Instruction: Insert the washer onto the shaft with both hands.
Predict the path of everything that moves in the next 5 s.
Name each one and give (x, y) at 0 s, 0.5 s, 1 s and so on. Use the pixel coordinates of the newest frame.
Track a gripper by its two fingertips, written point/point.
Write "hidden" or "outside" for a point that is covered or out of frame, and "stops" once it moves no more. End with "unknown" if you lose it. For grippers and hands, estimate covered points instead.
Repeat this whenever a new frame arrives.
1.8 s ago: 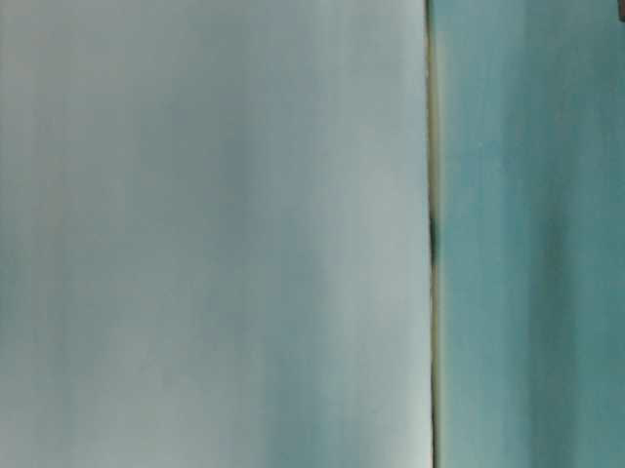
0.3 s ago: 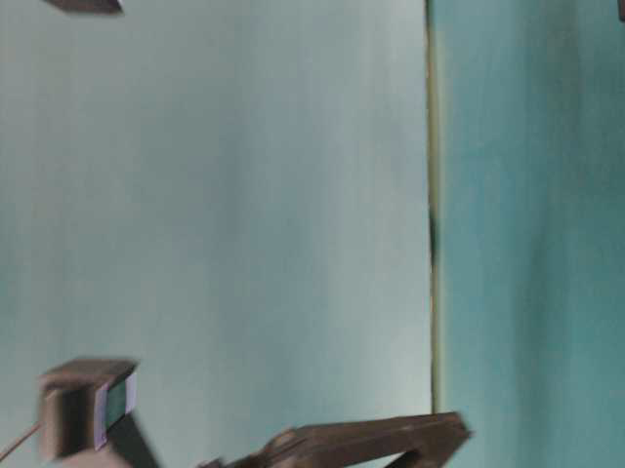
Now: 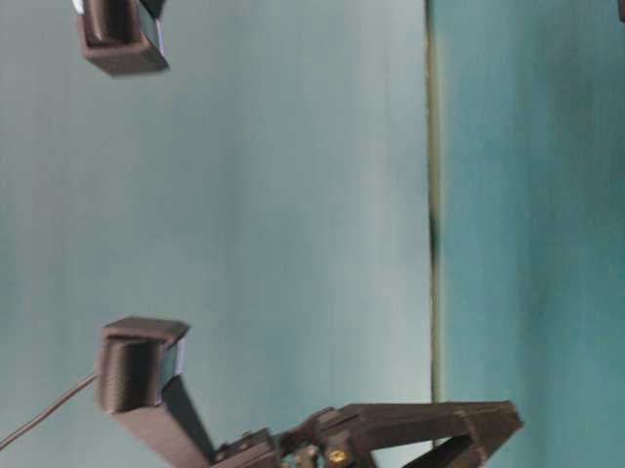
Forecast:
left gripper: (520, 419)/(512, 409) (571, 416)/(565, 406) (601, 409)/(595, 400) (609, 393)/(601, 384) (619, 408)/(593, 388) (623, 423)/(590, 396) (623, 417)/(609, 393) (623, 405)/(623, 385) stops
right gripper: outside (531, 5)/(525, 18) (564, 8)/(558, 20) (592, 0)/(587, 3) (613, 0)/(572, 22) (623, 0)/(571, 30) (623, 0)/(591, 16) (623, 0)/(607, 8) (623, 0)/(613, 10) (623, 0)/(618, 12) (623, 0)/(623, 12)

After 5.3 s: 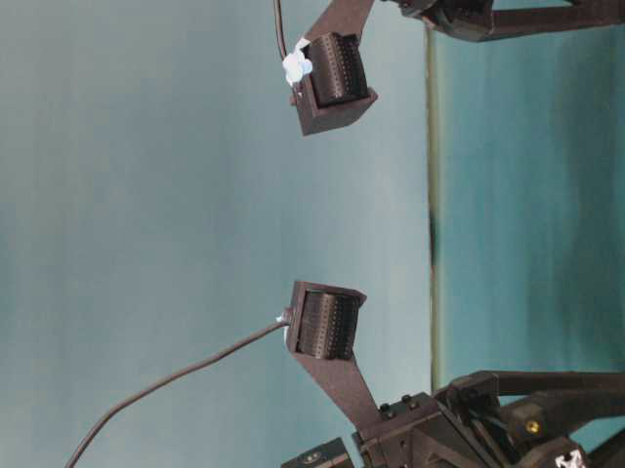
threaded steel shaft: hidden hidden hidden (592, 66) (550, 85) (503, 119) (492, 148) (482, 159) (474, 163) (471, 163) (468, 166)
silver ring washer: hidden hidden hidden (566, 371) (488, 334) (448, 302) (433, 269) (418, 238) (415, 228) (428, 225) (435, 218)
left gripper: (623, 399)/(623, 384) (623, 394)/(623, 386) (623, 393)/(623, 386) (586, 378)/(573, 370) (498, 337)/(485, 331) (458, 305)/(447, 299) (441, 270)/(433, 266) (423, 236)/(420, 236) (420, 225)/(417, 226) (432, 221)/(428, 223) (440, 212)/(436, 215)
right gripper: (623, 0)/(623, 12) (623, 0)/(623, 12) (623, 0)/(623, 12) (618, 19)/(609, 29) (579, 49)/(568, 54) (535, 88)/(524, 90) (528, 120)/(518, 120) (519, 134)/(508, 133) (510, 140)/(500, 138) (508, 142)/(498, 139) (504, 145)/(494, 142)

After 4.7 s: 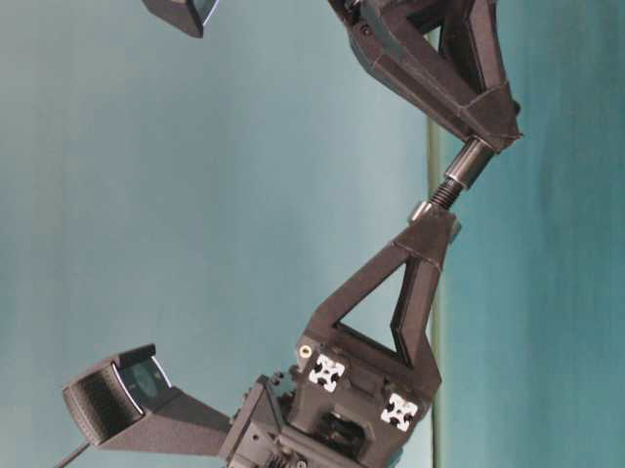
threaded steel shaft: (471, 163) (466, 168) (472, 164) (473, 163) (474, 162) (476, 163) (478, 162) (493, 160) (500, 159) (500, 159) (512, 152)
silver ring washer: (435, 220) (436, 216) (461, 175) (472, 167) (482, 159) (485, 157) (486, 157) (498, 152) (504, 149) (504, 149) (517, 141)
left gripper: (439, 214)/(436, 217) (441, 210)/(437, 213) (465, 170)/(461, 173) (476, 159)/(471, 164) (486, 149)/(481, 154) (490, 148)/(482, 153) (481, 163)/(473, 165) (478, 208)/(458, 212) (487, 264)/(458, 264) (504, 298)/(470, 293) (522, 315)/(485, 307)
right gripper: (508, 142)/(498, 139) (501, 147)/(491, 144) (507, 147)/(497, 144) (510, 145)/(500, 142) (513, 143)/(502, 140) (514, 143)/(503, 140) (514, 143)/(504, 140) (527, 134)/(517, 132) (533, 131)/(522, 129) (533, 131)/(522, 129) (546, 122)/(535, 121)

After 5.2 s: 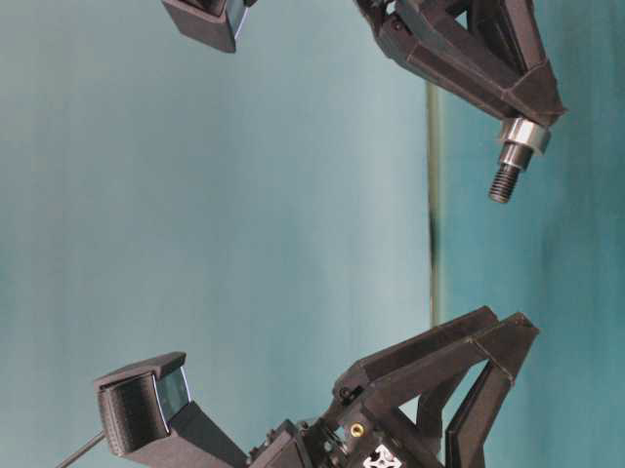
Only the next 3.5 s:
left gripper: (528, 321)/(491, 312) (528, 321)/(491, 312) (528, 321)/(491, 312) (528, 321)/(491, 312) (529, 321)/(492, 312) (526, 318)/(488, 310) (515, 309)/(478, 302) (508, 304)/(473, 297)

